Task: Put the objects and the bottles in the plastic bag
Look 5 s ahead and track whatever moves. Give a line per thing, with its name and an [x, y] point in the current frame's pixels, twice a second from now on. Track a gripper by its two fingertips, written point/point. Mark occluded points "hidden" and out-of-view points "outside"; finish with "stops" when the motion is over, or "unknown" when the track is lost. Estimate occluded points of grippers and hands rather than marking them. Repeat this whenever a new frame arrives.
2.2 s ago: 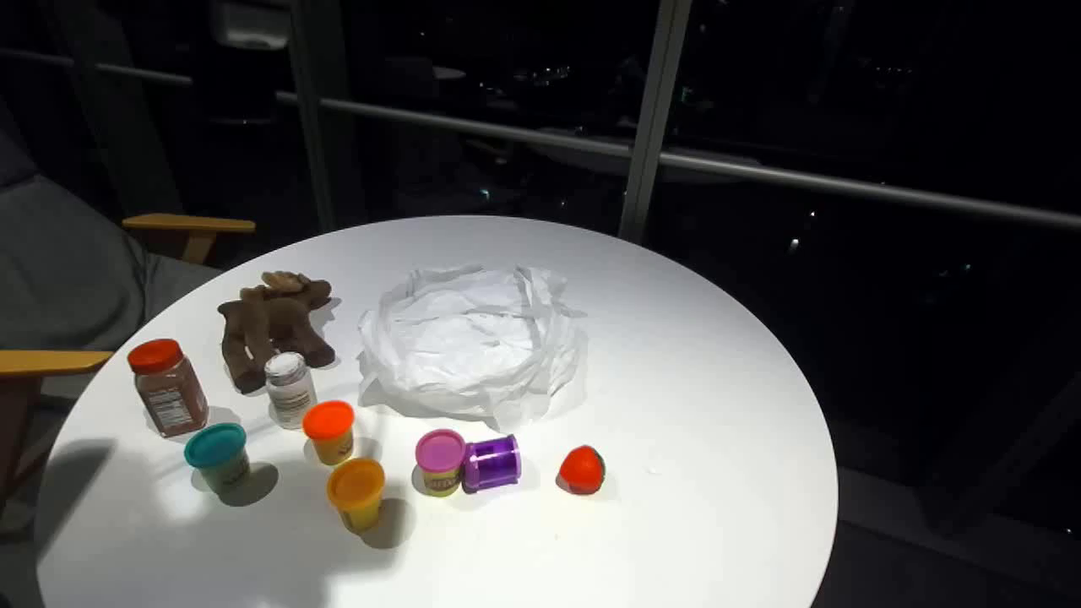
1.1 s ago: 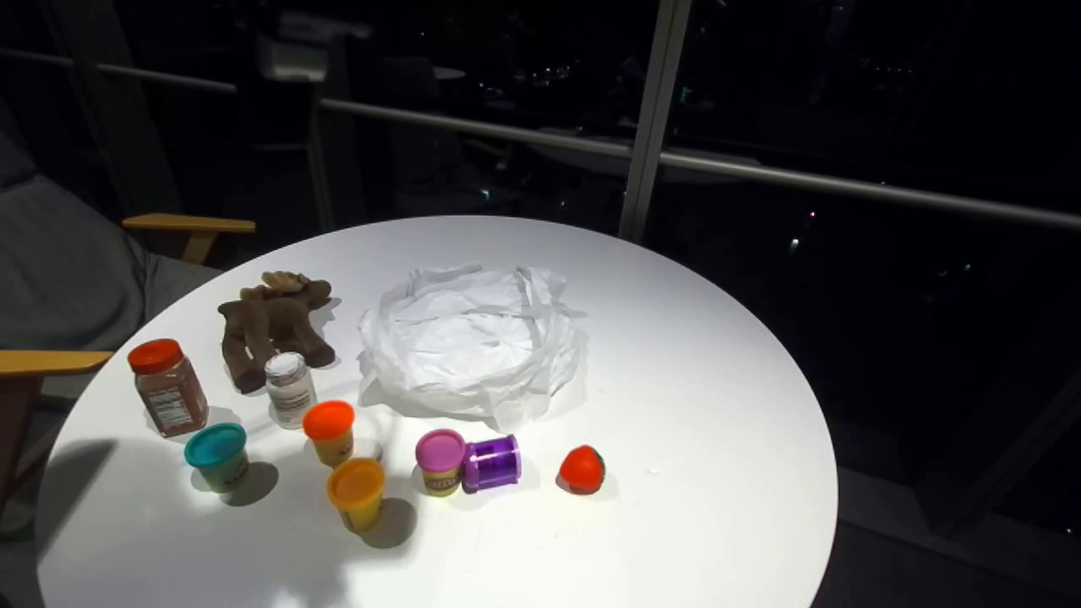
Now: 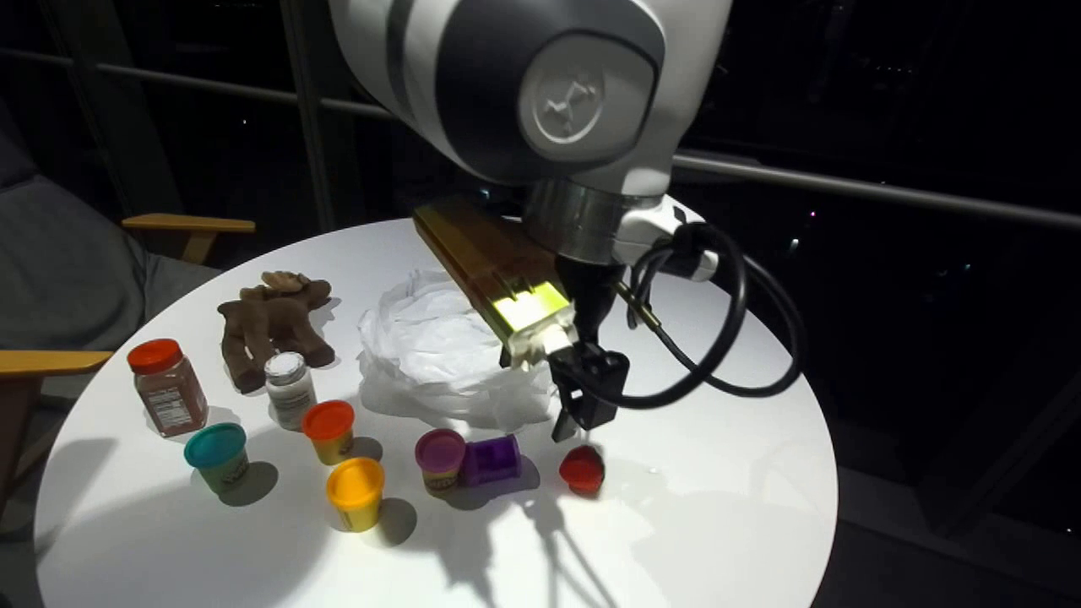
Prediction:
red toy strawberry: [583, 469] [583, 469] [583, 469] [582, 457] [580, 396] [578, 335] [564, 296] [518, 315] [472, 335] [476, 346] [488, 356]
gripper: [561, 433]/[509, 368] [616, 477]/[567, 414] [630, 492]/[584, 430] [617, 506]/[575, 442] [600, 495]/[578, 461] [619, 436]/[599, 404] [554, 283]/[532, 259] [444, 310]/[423, 290] [476, 344]/[455, 326] [504, 347]/[471, 323] [486, 322]/[433, 286]

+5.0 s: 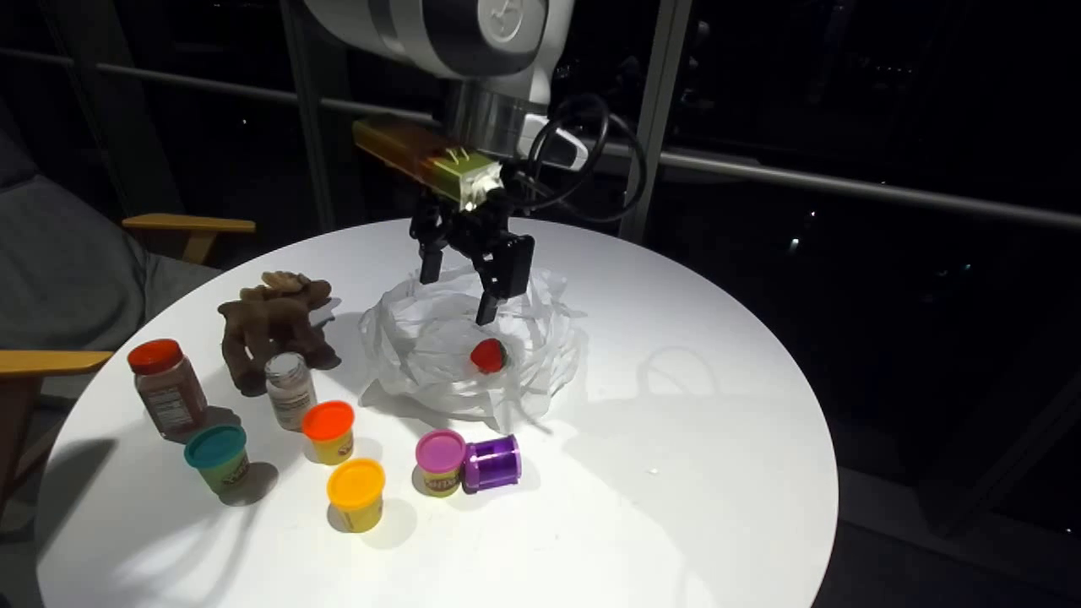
purple translucent container: [492, 463] [492, 463] [492, 463] [492, 463] [492, 463] [492, 463] [491, 463] [497, 452] [518, 385] [479, 311] [437, 331]
gripper: [486, 322]/[433, 286] [491, 378]/[422, 317] [475, 426]/[435, 355] [529, 455]/[489, 387] [546, 480]/[507, 412] [538, 493]/[504, 425] [520, 498]/[494, 438] [519, 476]/[504, 440] [559, 400]/[541, 368] [505, 312]/[484, 286] [456, 350]/[437, 324]

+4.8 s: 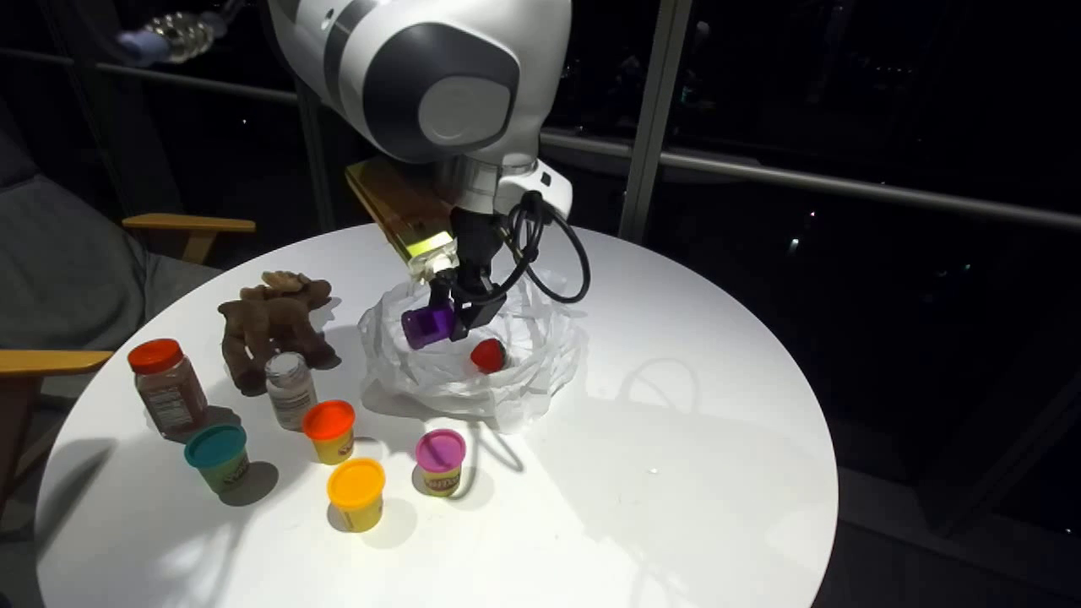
purple translucent container: [429, 324] [449, 341] [472, 359] [476, 378] [476, 378] [476, 378] [476, 378] hidden hidden hidden [476, 378]
Play-Doh tub with pink lid: [441, 461] [441, 461] [441, 461] [441, 461] [441, 461] [441, 461] [441, 461] [444, 462] [449, 464] [455, 397] [407, 311]
gripper: [458, 337]/[439, 311] [475, 350]/[457, 326] [496, 371]/[478, 347] [505, 366]/[470, 327] [507, 312]/[455, 274] [454, 400]/[383, 350] [468, 443]/[402, 395] [470, 482]/[407, 436] [469, 470]/[434, 445] [483, 396]/[448, 374] [422, 307]/[387, 290]

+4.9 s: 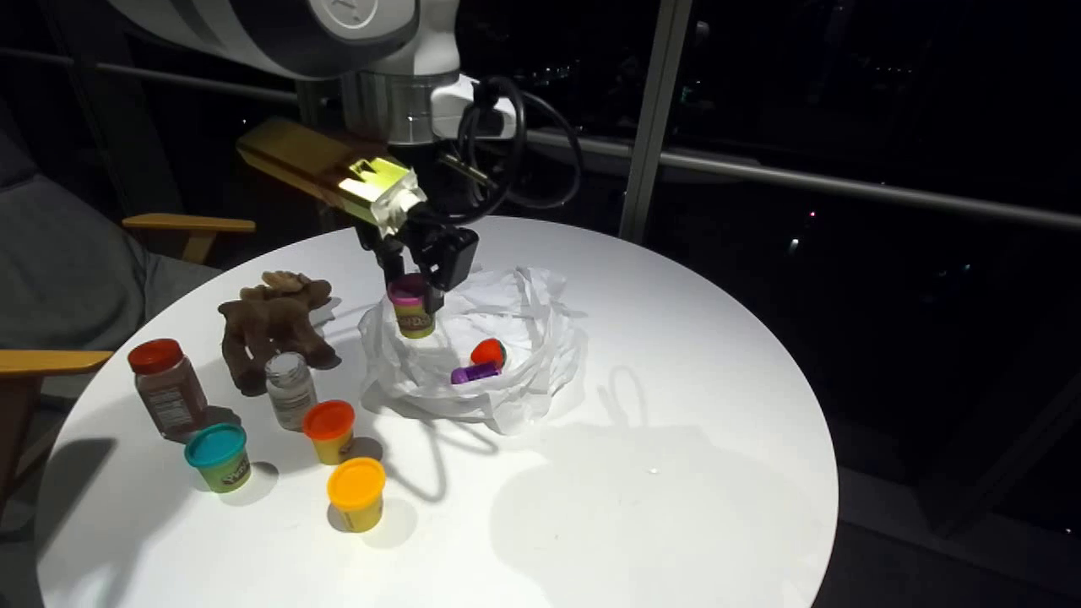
Play-Doh tub with pink lid: [412, 306] [393, 325] [407, 317] [430, 313] [437, 339] [437, 342] [437, 343] hidden [437, 343] hidden hidden
gripper: [436, 310]/[400, 291] [411, 325]/[378, 309] [424, 319]/[394, 305] [447, 315]/[419, 300] [453, 344]/[427, 328] [471, 332]/[422, 305] [466, 338]/[405, 301] [416, 425]/[333, 379] [388, 491]/[302, 450] [398, 495]/[317, 462] [407, 503]/[344, 479]

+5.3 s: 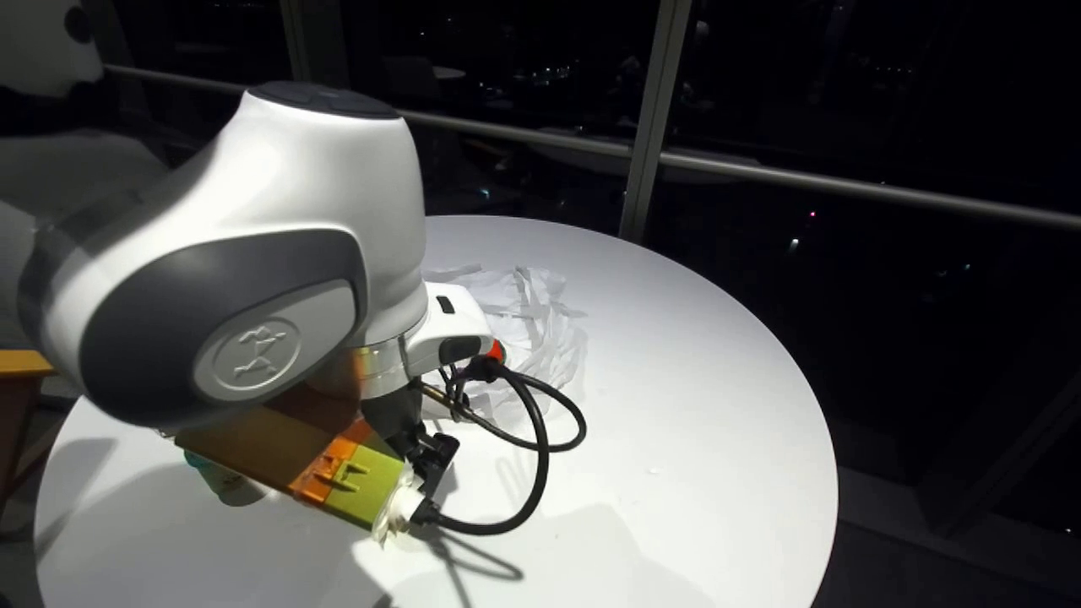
Play-Doh tub with yellow lid: hidden hidden [470, 292] [498, 308] [526, 323] [542, 339] [545, 348] stops
gripper: [409, 497]/[364, 479] [443, 403]/[399, 386] [490, 292]/[450, 280] [509, 296]/[476, 284] [545, 313]/[514, 301] [558, 353]/[529, 339] [570, 337]/[525, 313] [553, 290]/[500, 257] [438, 373]/[378, 325] [353, 448]/[275, 413] [347, 429]/[265, 405]

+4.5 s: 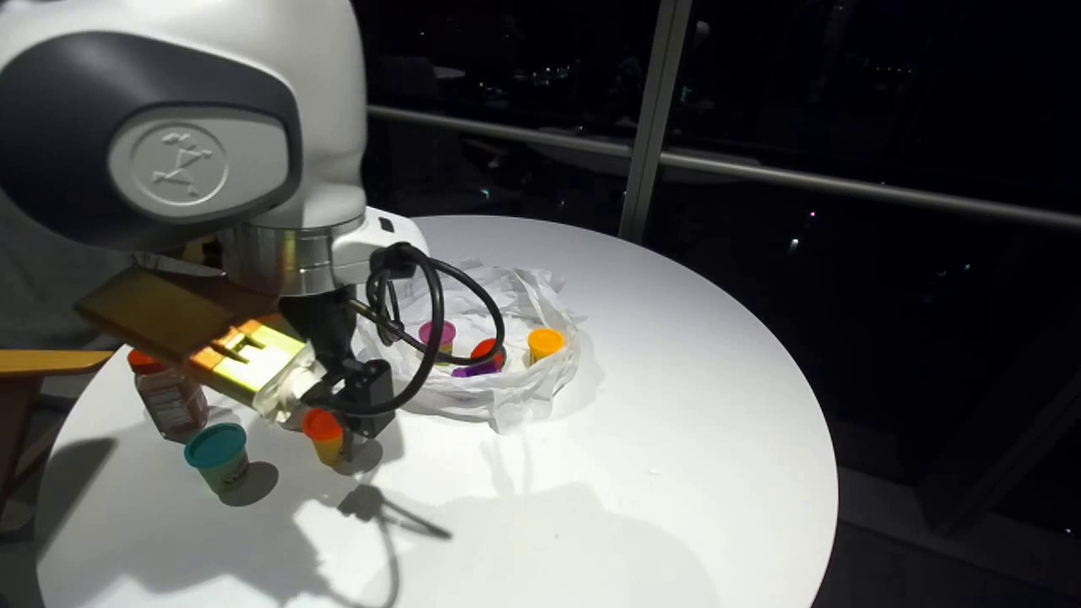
Play-Doh tub with red-orange lid: [331, 432] [331, 433] [331, 434] [332, 436] [331, 447] [318, 456] stops
gripper: [355, 449]/[278, 412] [347, 429]/[266, 404] [328, 430]/[247, 407] [331, 423]/[254, 404] [370, 414]/[297, 399] [383, 424]/[308, 410] [380, 423]/[304, 408] [379, 428]/[304, 413] [368, 434]/[292, 416] [373, 455]/[299, 432] [351, 442]/[299, 427]

